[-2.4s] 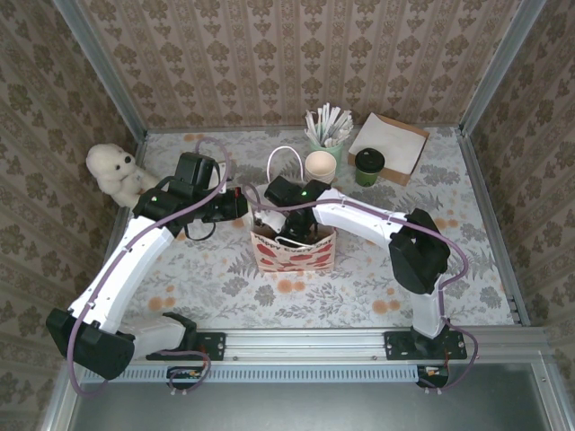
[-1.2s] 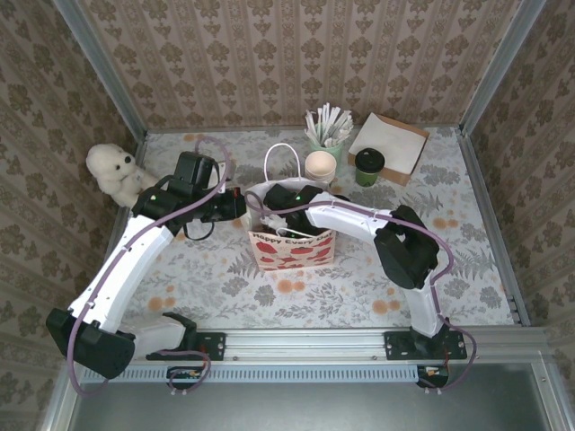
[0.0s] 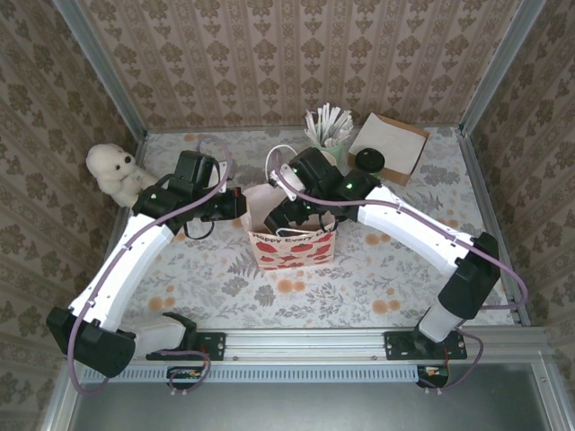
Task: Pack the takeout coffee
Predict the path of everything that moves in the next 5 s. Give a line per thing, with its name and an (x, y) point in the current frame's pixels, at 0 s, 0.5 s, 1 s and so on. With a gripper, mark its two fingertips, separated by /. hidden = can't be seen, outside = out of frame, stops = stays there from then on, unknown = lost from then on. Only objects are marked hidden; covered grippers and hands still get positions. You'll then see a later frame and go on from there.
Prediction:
red and white paper bag: (290, 227) (291, 226) (290, 223) (289, 221) (281, 217) stops
brown cardboard cup carrier: (292, 242) (292, 242) (291, 240) (290, 238) (280, 233) (283, 229) stops
robot's left gripper: (245, 206)/(245, 206) (245, 204)/(245, 204) (243, 202)/(243, 202) (243, 196)/(243, 196) (241, 180)/(241, 180) (215, 170)/(237, 169) (175, 189)/(210, 182) (178, 187)/(213, 180) (180, 188)/(214, 180) (169, 191)/(203, 179) (169, 190)/(202, 177)
robot's right gripper: (270, 222)/(293, 198) (294, 189)/(324, 165) (304, 190)/(323, 166) (298, 189)/(303, 179) (293, 195)/(294, 194) (312, 206)/(313, 206) (307, 202)/(308, 202) (300, 201)/(305, 200) (298, 195)/(332, 183) (365, 171)/(400, 178) (364, 169)/(395, 178)

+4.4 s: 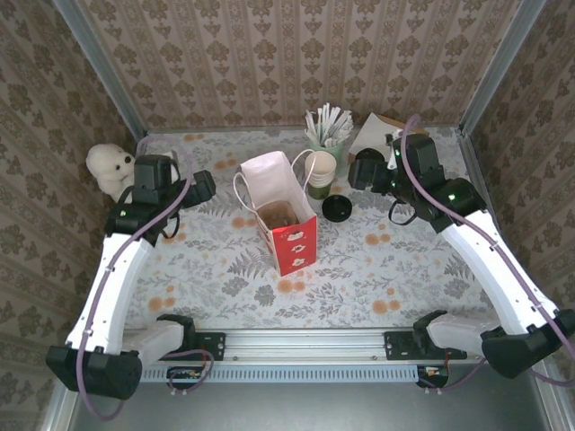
green coffee cup with black lid: (367, 168) (367, 168) (367, 168) (367, 168) (368, 168) (368, 168) (371, 177) (378, 200) (362, 235) (357, 245) (357, 247)
robot's left gripper: (171, 192)/(205, 181) (168, 190)/(202, 177) (176, 190)/(208, 178) (176, 197)/(208, 185) (175, 201)/(208, 189) (176, 201)/(209, 190) (177, 202)/(210, 191) (191, 194)/(221, 184) (192, 181)/(222, 172) stops
robot's right gripper: (356, 170)/(392, 174) (368, 173)/(399, 182) (358, 159)/(389, 165) (360, 160)/(389, 167) (358, 162)/(386, 168) (355, 159)/(384, 165) (356, 163)/(381, 168) (369, 191)/(395, 197) (349, 235)/(376, 236) (343, 244)/(372, 243) (347, 235)/(381, 237)

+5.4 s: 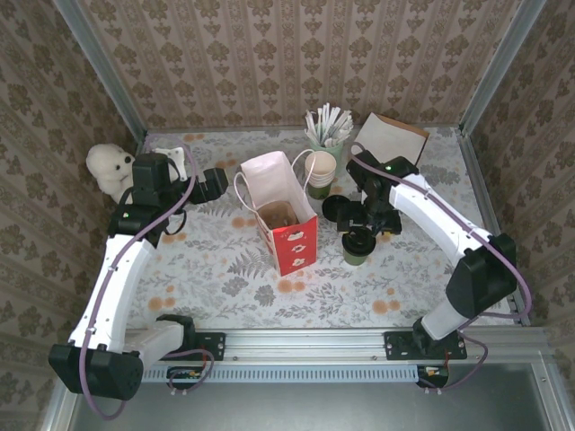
green coffee cup with black lid: (358, 246) (358, 247) (358, 247) (359, 247) (359, 248) (360, 248) (362, 248) (364, 239) (359, 225) (343, 207) (331, 197)
robot's left gripper: (190, 181)/(221, 175) (183, 187)/(216, 181) (181, 188)/(214, 183) (181, 190)/(214, 184) (181, 191)/(214, 185) (181, 191)/(214, 185) (181, 191)/(214, 185) (182, 188)/(215, 182) (184, 181)/(216, 172) (190, 179)/(221, 167) (201, 174)/(230, 162)
robot's right gripper: (346, 231)/(382, 233) (343, 239)/(378, 239) (344, 244)/(378, 245) (344, 243)/(378, 245) (345, 247)/(379, 248) (345, 243)/(378, 245) (348, 244)/(377, 246) (350, 236)/(380, 236) (346, 221)/(377, 220) (331, 205)/(362, 204) (321, 194)/(353, 196)

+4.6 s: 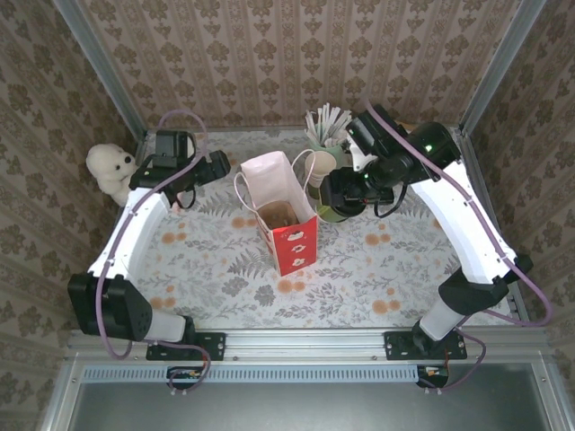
red and white paper bag: (280, 216) (281, 216) (282, 217) (283, 220) (284, 223) (284, 225) stops
green coffee cup with black lid: (340, 204) (325, 197) (300, 201) (294, 208) (289, 215) (287, 218) (287, 219) (288, 222) (290, 228) (291, 233) (291, 235)
brown cardboard cup carrier: (283, 226) (283, 226) (284, 228) (285, 231) (285, 234) stops
robot's left gripper: (192, 176)/(222, 164) (205, 173)/(235, 163) (217, 175)/(246, 166) (216, 185)/(245, 173) (196, 179)/(226, 168) (212, 169)/(238, 175) (231, 188)/(241, 195) (237, 197)/(239, 198) (236, 197)/(237, 198) (233, 189)/(240, 196) (218, 163)/(241, 165)
robot's right gripper: (328, 201)/(360, 200) (318, 191)/(349, 192) (290, 198)/(322, 196) (276, 208)/(308, 203) (275, 213)/(306, 205) (272, 216)/(302, 209) (271, 217)/(301, 210) (278, 220)/(308, 212) (280, 226)/(309, 216) (282, 236)/(310, 225) (283, 240)/(309, 226)

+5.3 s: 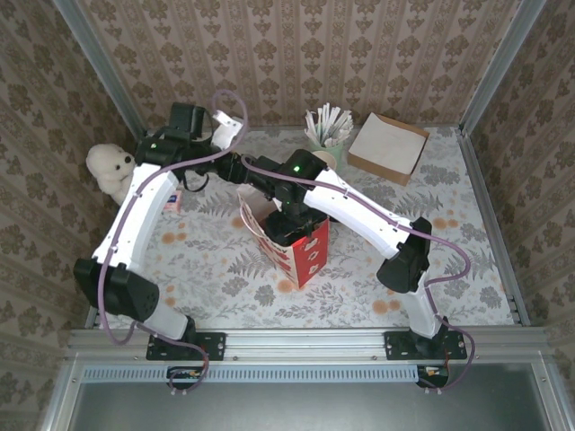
robot's left gripper: (240, 159)/(259, 169) (254, 176)/(264, 183) (262, 178)/(262, 179) (259, 176)/(259, 176) (260, 175)/(260, 175) stops
robot's right gripper: (284, 240)/(310, 225) (285, 242)/(311, 226) (283, 240)/(310, 227) (289, 251)/(314, 236) (291, 251)/(317, 236) (294, 251)/(319, 237) stops

